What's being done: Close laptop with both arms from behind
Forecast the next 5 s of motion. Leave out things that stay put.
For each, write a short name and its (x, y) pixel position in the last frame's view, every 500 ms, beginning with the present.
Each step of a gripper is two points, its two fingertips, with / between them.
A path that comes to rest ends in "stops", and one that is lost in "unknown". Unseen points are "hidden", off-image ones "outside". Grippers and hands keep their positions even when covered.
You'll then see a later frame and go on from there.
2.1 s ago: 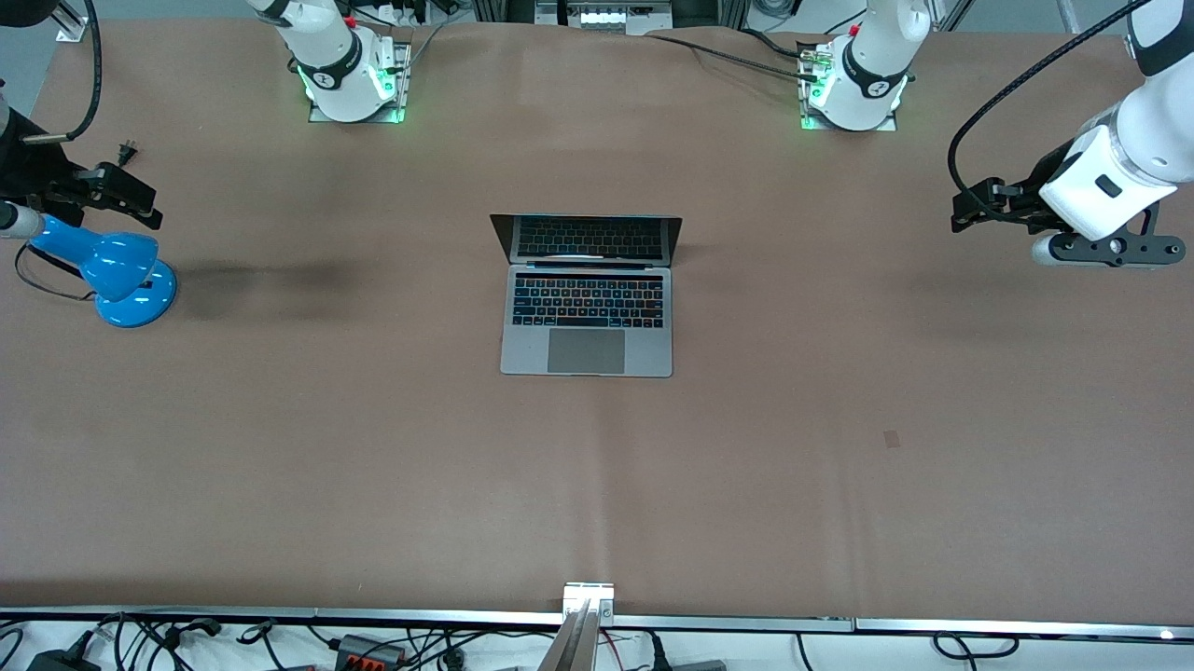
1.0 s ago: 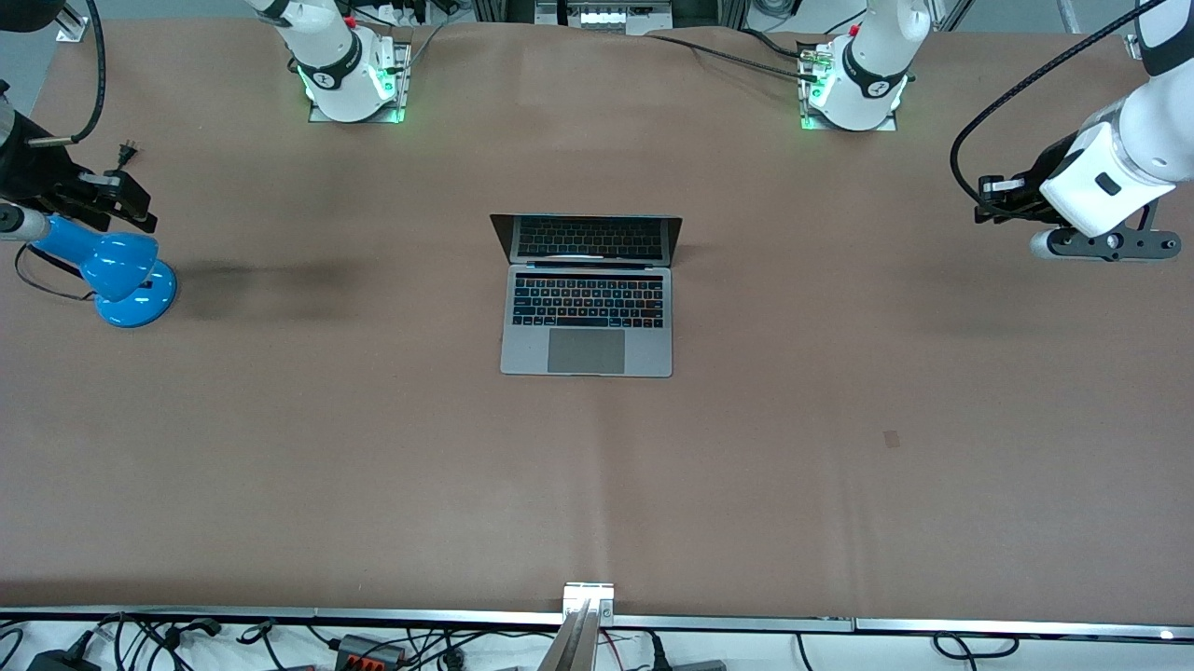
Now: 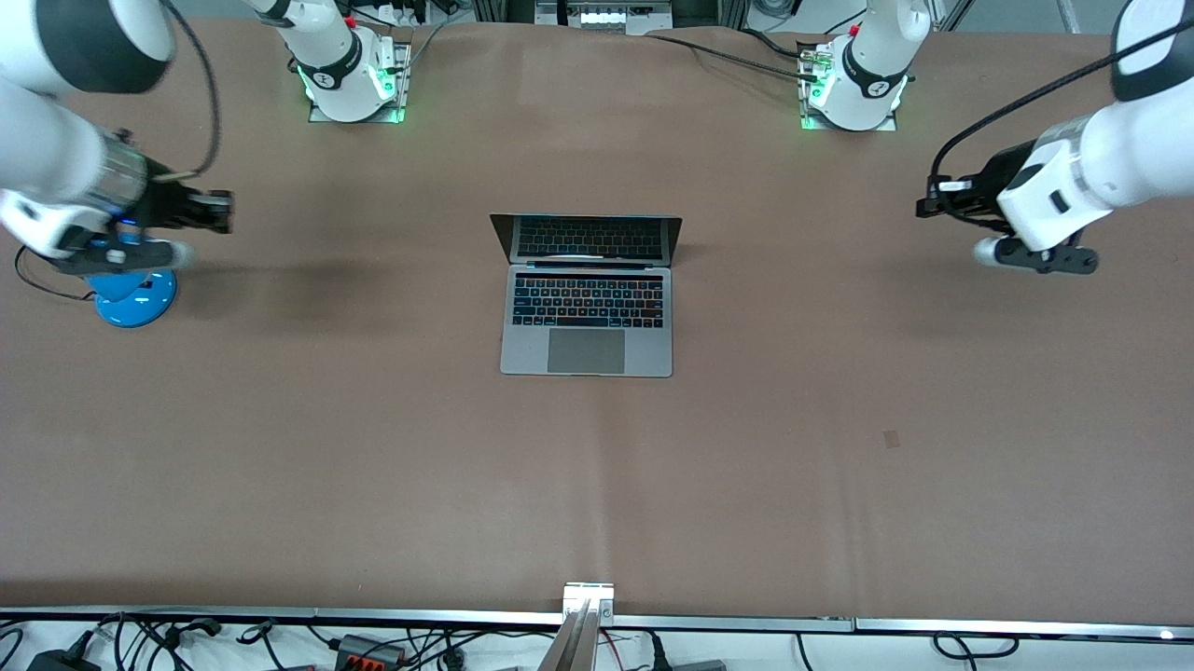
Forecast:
silver laptop: (588, 295) (588, 295) (588, 295) (588, 295) (588, 299) (588, 309) (588, 321) stops
robot's left gripper: (915, 211)/(915, 211) (777, 223)/(777, 223) (698, 191)/(698, 191) (670, 189)/(670, 189) (661, 223)/(661, 223) (657, 248)/(657, 249) (656, 272)/(656, 272) (658, 294)/(658, 294) (660, 302)/(660, 302) stops
robot's right gripper: (231, 227)/(231, 227) (356, 207)/(356, 207) (429, 184)/(430, 184) (495, 186)/(495, 186) (516, 216)/(516, 216) (529, 233)/(530, 233) (534, 268)/(535, 268) (528, 298)/(529, 298) (528, 321)/(528, 321) (528, 330)/(528, 330) (528, 331)/(528, 331)

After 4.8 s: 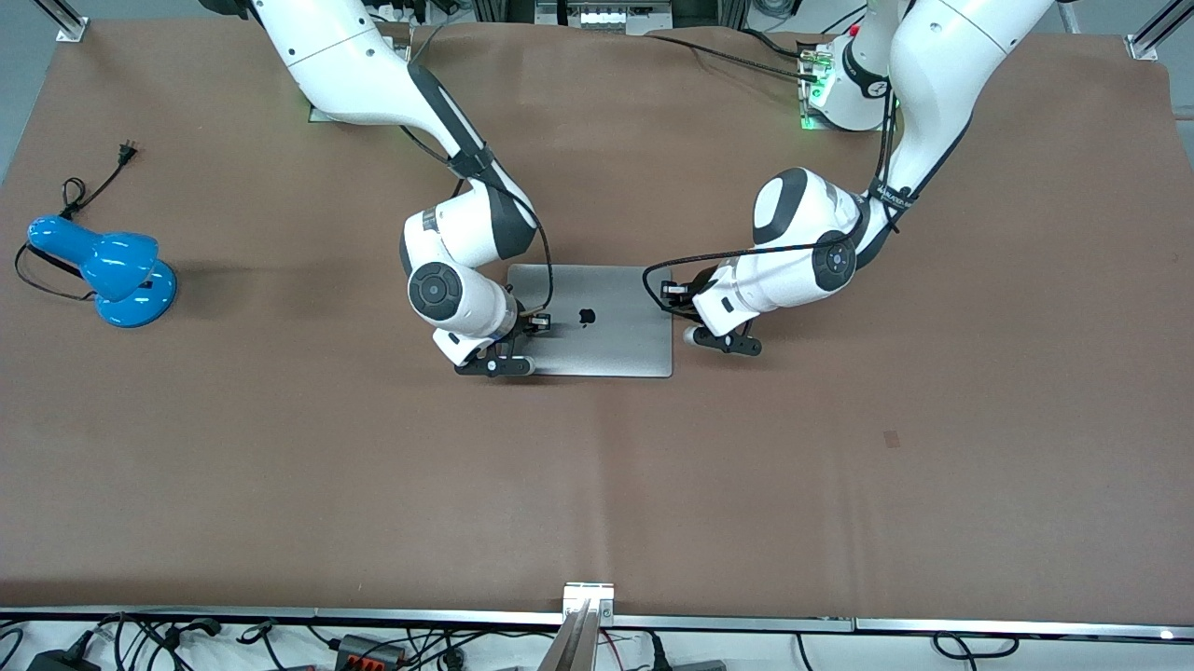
robot's left gripper: (661, 307)/(661, 307) (659, 306)/(659, 306) (651, 316)/(652, 316) (651, 320)/(651, 320) (664, 316)/(664, 316) (749, 287)/(750, 287) (881, 241)/(881, 241) (905, 229)/(906, 229) (908, 217)/(911, 217) (861, 205)/(883, 210) (833, 166)/(900, 179)
robot's right gripper: (528, 331)/(528, 331) (528, 331)/(528, 331) (524, 336)/(524, 336) (516, 346)/(517, 346) (473, 356)/(474, 356) (404, 337)/(405, 337) (295, 340)/(337, 345) (160, 346)/(229, 358) (47, 321)/(125, 327) (30, 294)/(109, 301) (35, 290)/(113, 297)

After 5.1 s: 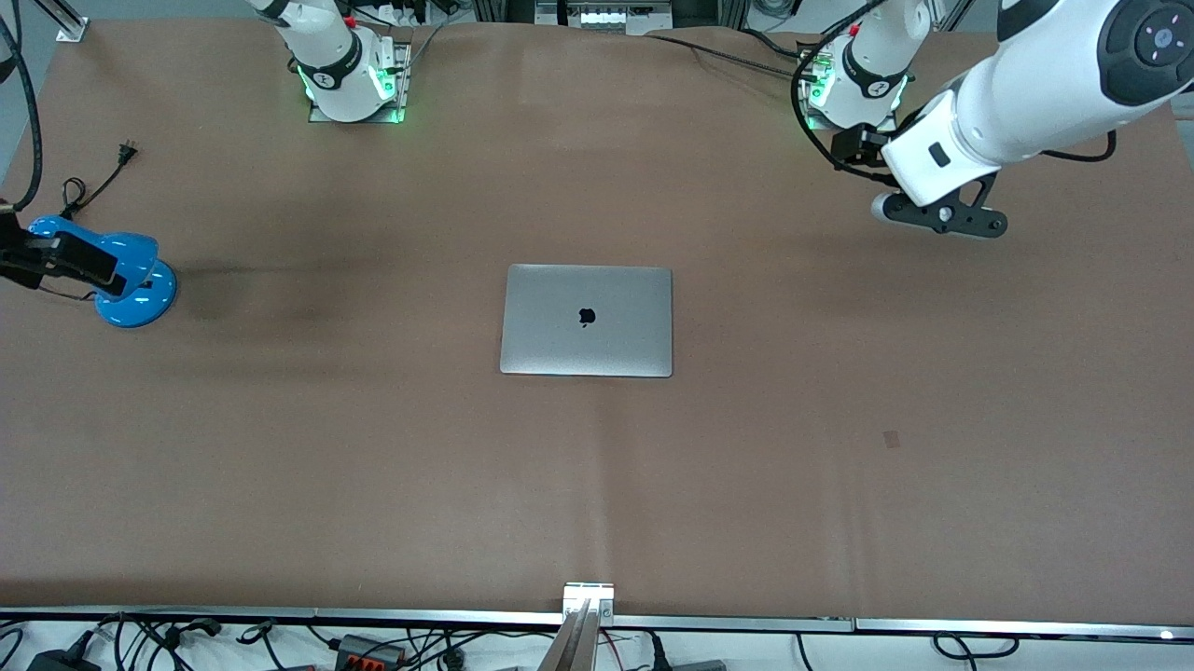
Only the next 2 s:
robot's left gripper: (837, 163)/(905, 176) (946, 217)/(1017, 216) (948, 232)/(1019, 231) (958, 248)/(1032, 247) (961, 249)/(1034, 247)
robot's right gripper: (43, 282)/(119, 289) (69, 225)/(143, 231) stops

